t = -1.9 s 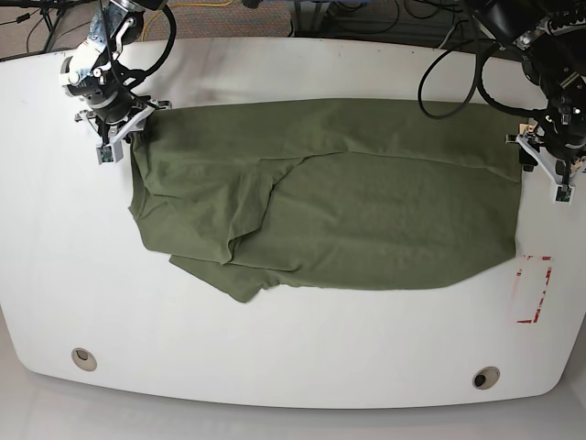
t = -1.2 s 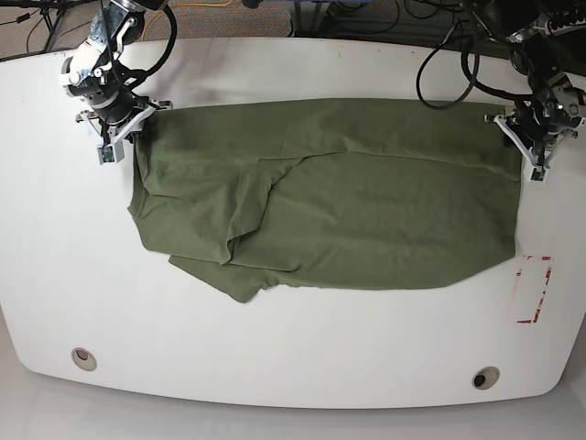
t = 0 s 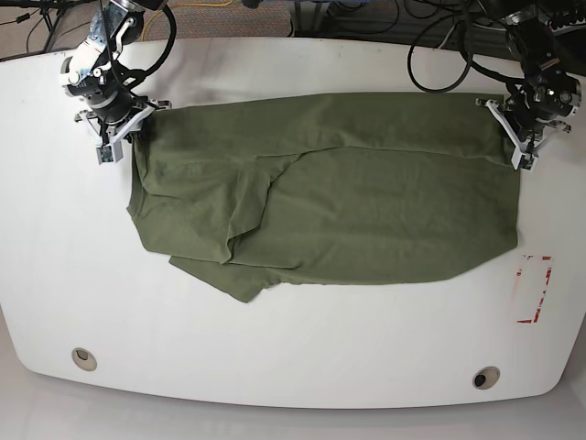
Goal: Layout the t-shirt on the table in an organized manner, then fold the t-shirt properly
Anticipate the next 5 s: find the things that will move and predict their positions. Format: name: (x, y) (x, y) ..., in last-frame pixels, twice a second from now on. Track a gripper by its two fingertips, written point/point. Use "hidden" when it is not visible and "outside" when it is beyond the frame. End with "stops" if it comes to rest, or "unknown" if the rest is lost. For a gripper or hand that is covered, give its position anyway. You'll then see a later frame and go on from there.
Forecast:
olive green t-shirt: (327, 190) (320, 171) (311, 154) stops
robot's left gripper: (504, 135)/(504, 135) (506, 111)/(505, 110) (509, 105)/(508, 105) (527, 109)/(508, 101) (538, 137)/(514, 127) (548, 150)/(524, 141) (556, 159)/(531, 150) (559, 178)/(534, 169) (561, 189)/(536, 181) stops
robot's right gripper: (142, 137)/(136, 137) (125, 119)/(119, 119) (119, 97)/(113, 97) (122, 101)/(89, 105) (154, 154)/(115, 163) (197, 169)/(171, 178) (253, 182)/(228, 196) (210, 220)/(184, 231) (170, 236)/(146, 240) (180, 236)/(157, 238) (173, 235)/(151, 237)

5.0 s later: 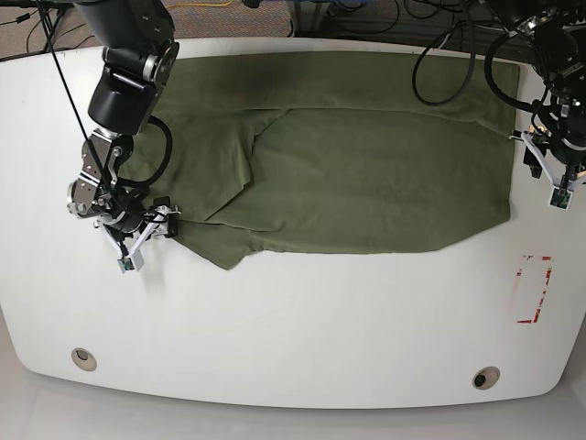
robot's left gripper: (562, 187)/(537, 179) (561, 187)/(536, 179) (561, 187)/(536, 179) (560, 181)/(535, 173) (560, 182)/(535, 173) (560, 181)/(535, 173) (560, 182)/(535, 173) (560, 182)/(535, 173) (563, 191)/(537, 184) (564, 200)/(538, 192) (564, 199)/(539, 192)
robot's right gripper: (173, 235)/(151, 237) (177, 236)/(167, 237) (187, 237)/(186, 238) (167, 254)/(165, 254) (177, 277)/(176, 278) (179, 304)/(177, 305) (192, 300)/(164, 319) (151, 274)/(114, 284) (176, 233)/(142, 239) (169, 232)/(136, 235) (155, 243)/(124, 244)

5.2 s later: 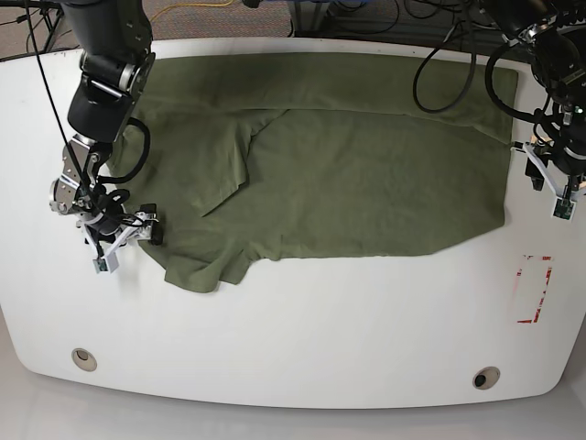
olive green t-shirt: (302, 159) (302, 159) (302, 159) (302, 159) (302, 159) (302, 159) (302, 159) (302, 159) (299, 162) (286, 163) (282, 163)
robot's left gripper: (564, 199)/(539, 192) (565, 199)/(539, 192) (570, 219)/(543, 213) (562, 233)/(527, 230) (526, 237)/(495, 236) (508, 234)/(479, 236) (488, 236)/(482, 236) (489, 236)/(487, 236) (508, 230)/(506, 230) (524, 231)/(522, 231) (525, 234)/(517, 233)
robot's right gripper: (158, 243)/(127, 243) (174, 247)/(144, 247) (160, 244)/(157, 244) (160, 243)/(157, 243) (160, 243)/(157, 243) (160, 243)/(157, 243) (159, 243)/(157, 243) (154, 244)/(151, 244) (129, 256)/(126, 256) (108, 235)/(105, 236) (111, 223)/(108, 224)

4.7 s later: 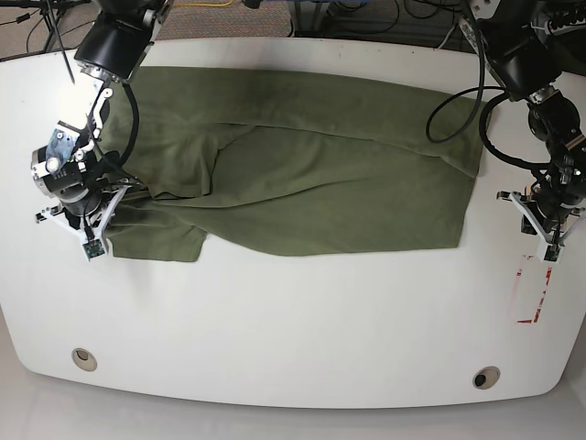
olive green t-shirt: (281, 163) (282, 163) (282, 163) (282, 163) (282, 165) (292, 164) (300, 156) (305, 145) (304, 137) (302, 130) (302, 129)
robot's left gripper: (527, 233)/(525, 233) (514, 239)/(486, 236) (475, 253)/(447, 251) (455, 253)/(431, 253) (444, 250)/(443, 250) (479, 251)/(478, 251) (508, 237)/(507, 237) (516, 212)/(514, 212) (524, 191)/(522, 191) (529, 176)/(522, 174) (543, 185)/(515, 174)
robot's right gripper: (105, 226)/(101, 227) (117, 223)/(113, 224) (120, 223)/(116, 224) (122, 222)/(118, 223) (121, 227)/(117, 228) (116, 241)/(113, 242) (111, 223)/(107, 224) (129, 174)/(126, 175) (140, 149)/(137, 150) (150, 132)/(125, 140) (159, 152)/(123, 163)

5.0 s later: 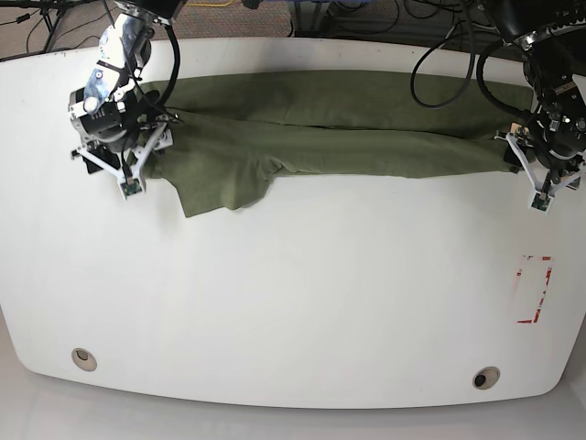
olive green t-shirt: (302, 129) (305, 129) (313, 141) (312, 158) (310, 167) (310, 167) (310, 165) (310, 165) (310, 165) (311, 165) (315, 169)
robot's left gripper: (543, 185)/(515, 174) (534, 182)/(505, 172) (528, 155)/(501, 148) (510, 189)/(484, 181) (514, 199)/(488, 190) (523, 197)/(497, 188) (563, 211)/(535, 205) (533, 220)/(506, 217) (514, 213)/(489, 210) (499, 213)/(489, 212) (511, 224)/(509, 224)
robot's right gripper: (159, 152)/(123, 163) (177, 158)/(165, 161) (179, 148)/(173, 149) (171, 175)/(165, 177) (169, 179)/(163, 181) stops

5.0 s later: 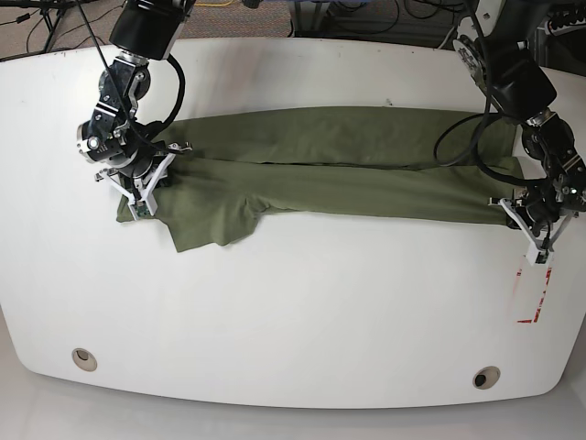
olive green t-shirt: (315, 169) (312, 165) (311, 163) (309, 160) (308, 159) (292, 153) (292, 153) (296, 155) (301, 155) (305, 154) (306, 154)
robot's left gripper: (511, 224)/(509, 224) (530, 213)/(528, 212) (531, 175)/(529, 175) (529, 160)/(527, 159) (551, 169)/(523, 161) (545, 192)/(516, 184) (496, 176)/(470, 167) (501, 179)/(475, 171) (510, 176)/(484, 169) stops
robot's right gripper: (166, 179)/(160, 180) (166, 179)/(160, 180) (166, 179)/(160, 180) (166, 179)/(160, 180) (166, 179)/(160, 181) (147, 182)/(141, 184) (140, 205)/(128, 208) (176, 229)/(135, 238) (197, 224)/(158, 231) (205, 221)/(167, 227) (222, 218)/(202, 224)

